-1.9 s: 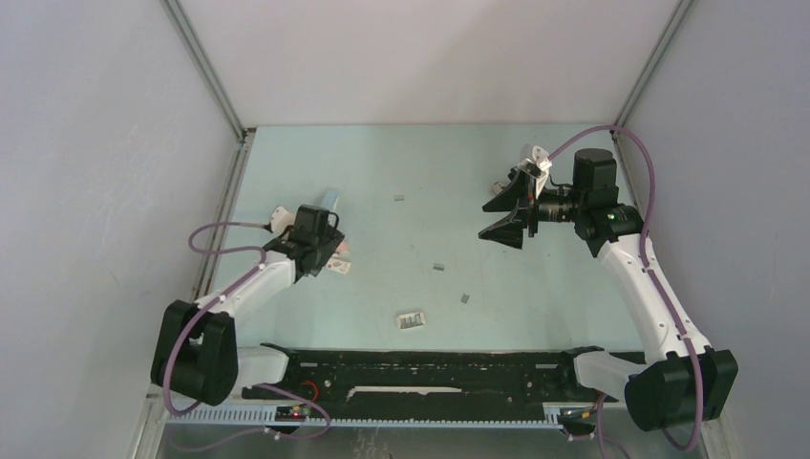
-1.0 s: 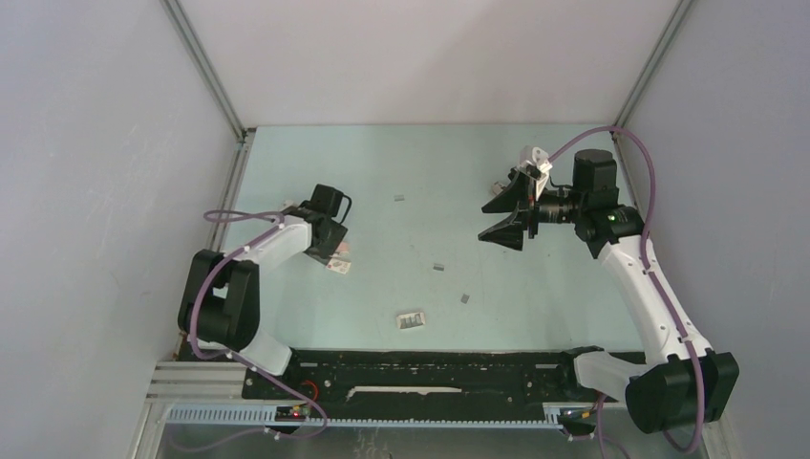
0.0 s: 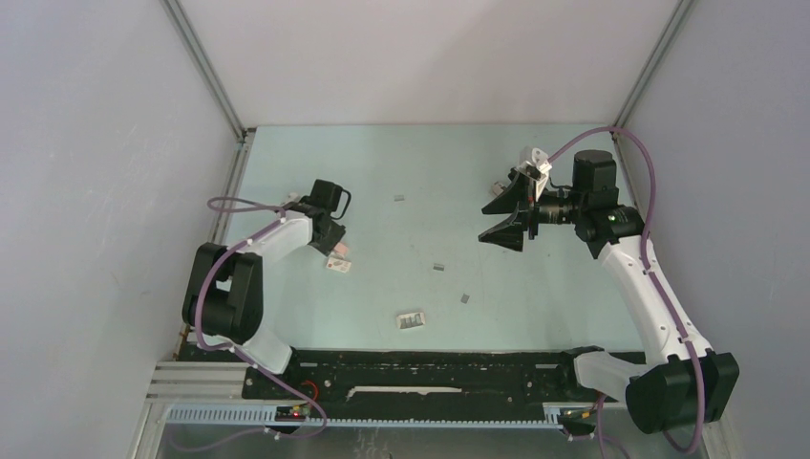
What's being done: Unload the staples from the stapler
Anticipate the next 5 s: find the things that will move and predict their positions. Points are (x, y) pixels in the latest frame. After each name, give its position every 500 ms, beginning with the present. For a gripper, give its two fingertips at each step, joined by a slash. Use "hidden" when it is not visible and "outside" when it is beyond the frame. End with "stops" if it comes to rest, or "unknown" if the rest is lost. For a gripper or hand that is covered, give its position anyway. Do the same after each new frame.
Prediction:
pink stapler: (338, 246) (337, 246) (337, 246) (337, 246) (335, 246) (350, 237) (369, 243) (382, 249) (394, 255) (395, 249) (374, 243)
robot's left gripper: (330, 248)/(336, 241) (332, 246)/(339, 240) (323, 256)/(342, 246) (325, 247)/(342, 238) (332, 245)/(338, 242) (347, 228)/(354, 227) (371, 232)/(378, 234) (386, 246)/(392, 250) (402, 242)/(408, 246) (400, 237)/(406, 241) (383, 239)/(390, 243)

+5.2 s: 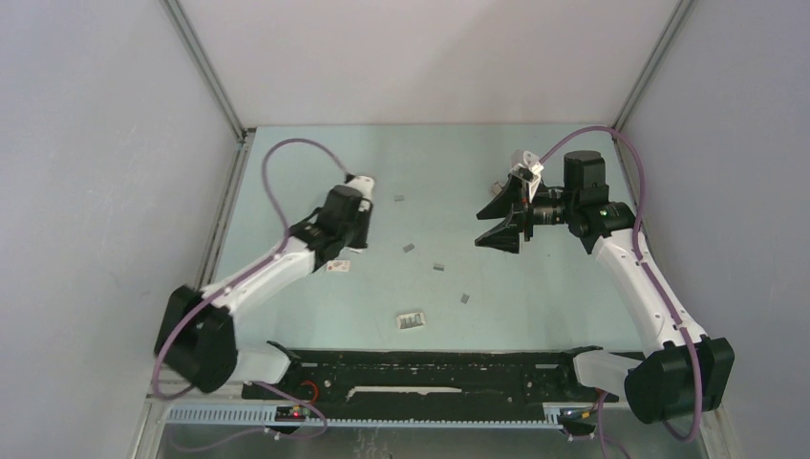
pink stapler: (356, 242) hidden hidden hidden hidden hidden hidden hidden hidden hidden (304, 249)
robot's left gripper: (358, 231)/(365, 233) (303, 228)/(311, 225) (273, 230)/(280, 225) (276, 222)/(282, 217) (272, 235)/(277, 230) (288, 235)/(293, 230) (302, 246)/(308, 241) (297, 255)/(311, 244) (292, 242)/(313, 225) (345, 249)/(369, 243) (353, 250)/(374, 249)
robot's right gripper: (475, 240)/(477, 216) (475, 240)/(477, 216) (475, 241)/(477, 216) (475, 241)/(477, 216) (476, 241)/(477, 216) (476, 241)/(477, 216) (478, 240)/(479, 216) (478, 241)/(479, 217) (478, 242)/(479, 218) (477, 253)/(477, 225) (476, 271)/(475, 240)

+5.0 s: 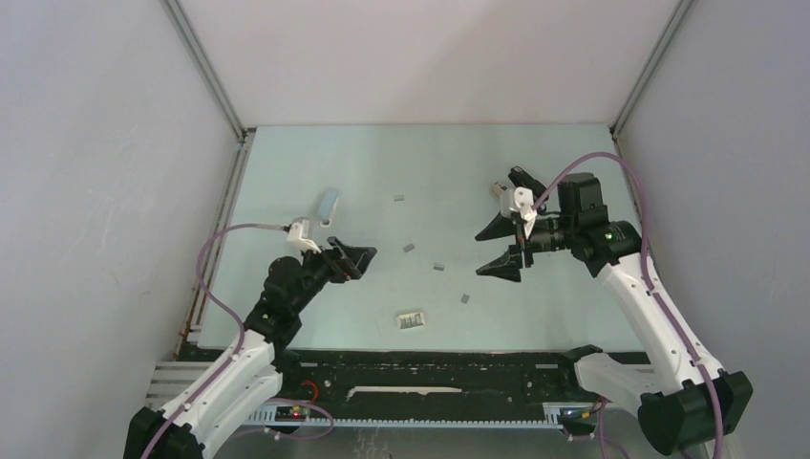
robot's left gripper: (352, 250)/(374, 249) (359, 260)/(378, 259) (369, 275)/(385, 273) (363, 264)/(381, 264) (349, 246)/(377, 244) (382, 227)/(408, 230) (398, 241)/(416, 248) (396, 237)/(413, 246) (398, 236)/(416, 246) (399, 233)/(420, 244) (398, 240)/(418, 250)

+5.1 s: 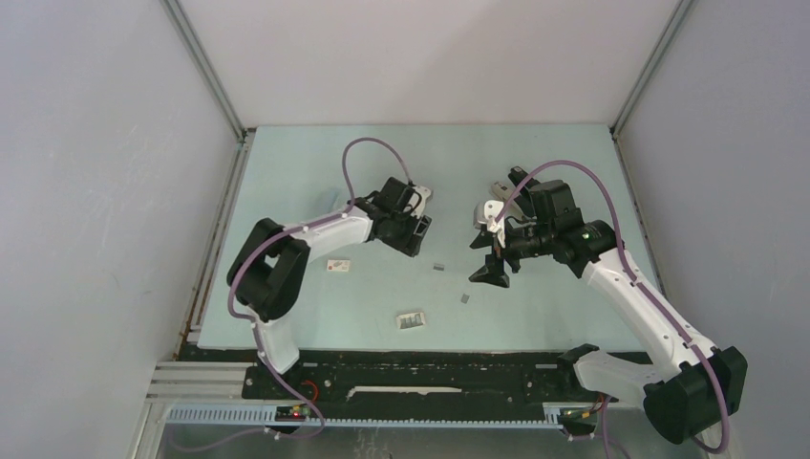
robot's left gripper: (399, 242)/(418, 252) (406, 238)/(418, 245) (406, 245)/(414, 250) (411, 247)/(414, 248) (407, 252)/(409, 253) (407, 269)/(409, 270) (416, 290)/(418, 291) (411, 312)/(413, 312) (415, 310)/(417, 310) (409, 314)/(412, 314) (408, 315)/(410, 315)

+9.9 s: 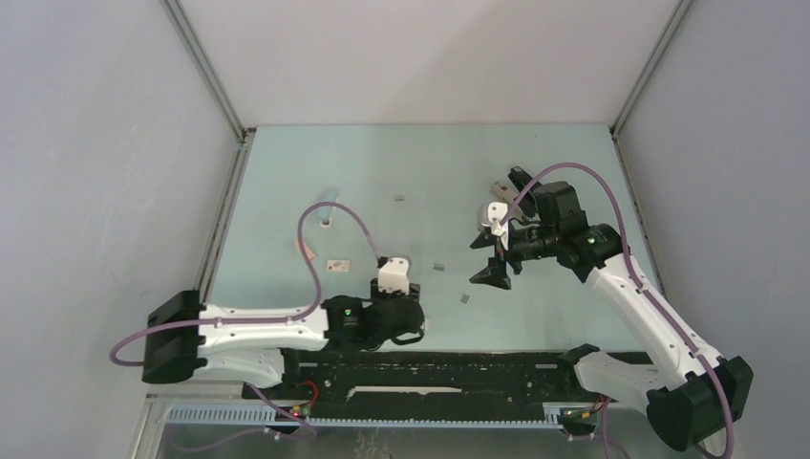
robot's left gripper: (398, 306)/(418, 309) (388, 306)/(401, 307) (394, 313)/(400, 313) (394, 316)/(402, 316) (399, 317)/(406, 318) (399, 320)/(404, 320) (402, 320)/(403, 320) (400, 320)/(404, 321) (401, 320)/(404, 320) (402, 320)/(402, 320) (402, 301)/(402, 301)
robot's right gripper: (470, 279)/(470, 248) (466, 282)/(466, 253) (460, 291)/(458, 264) stops

